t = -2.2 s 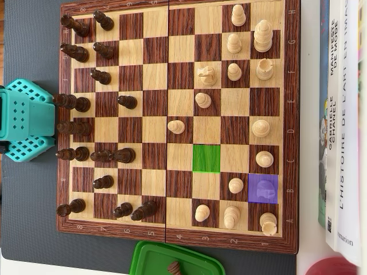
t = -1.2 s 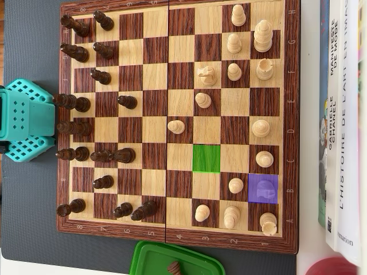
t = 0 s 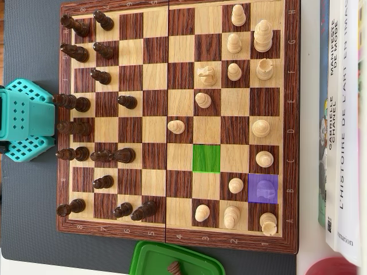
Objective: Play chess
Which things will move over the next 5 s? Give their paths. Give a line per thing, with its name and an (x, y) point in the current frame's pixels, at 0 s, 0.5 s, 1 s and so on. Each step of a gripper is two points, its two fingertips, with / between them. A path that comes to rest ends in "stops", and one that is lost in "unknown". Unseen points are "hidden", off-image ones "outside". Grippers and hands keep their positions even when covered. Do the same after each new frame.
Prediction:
gripper: outside outside outside outside outside outside (78, 80)/(70, 105) (170, 141)/(168, 160) (208, 172)/(207, 188) (249, 184)/(248, 199) (267, 185)/(266, 199)

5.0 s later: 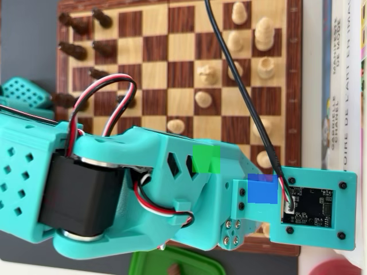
gripper: (267, 185)/(266, 199) (267, 184)/(266, 197) (271, 185)/(270, 197) (271, 184)/(270, 196) (275, 185)/(274, 197) (275, 185)/(274, 187) (272, 186)/(272, 188) (263, 187)/(262, 189) (230, 169)/(230, 171) (199, 146)/(199, 148) (203, 147)/(203, 149)

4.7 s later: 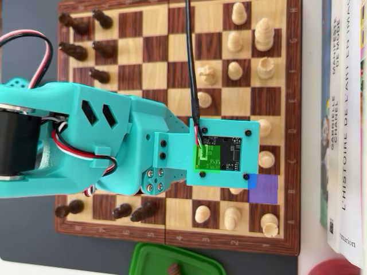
gripper: (198, 146)/(198, 147) (203, 147)/(203, 148) (203, 147)/(203, 149) (203, 149)/(202, 150) (207, 156)/(207, 158) (207, 156)/(207, 158) (207, 156)/(207, 160) (209, 153)/(208, 163) (213, 153)/(213, 164) (203, 153)/(202, 166) (174, 143)/(173, 159)

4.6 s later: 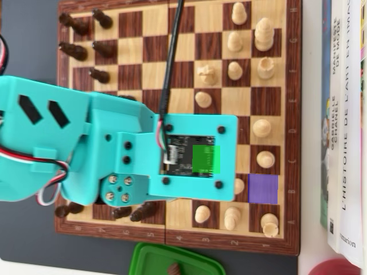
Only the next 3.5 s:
gripper: (197, 153)/(196, 166) (172, 139)/(171, 154) (129, 103)/(127, 122) (13, 79)/(8, 102) outside outside outside outside

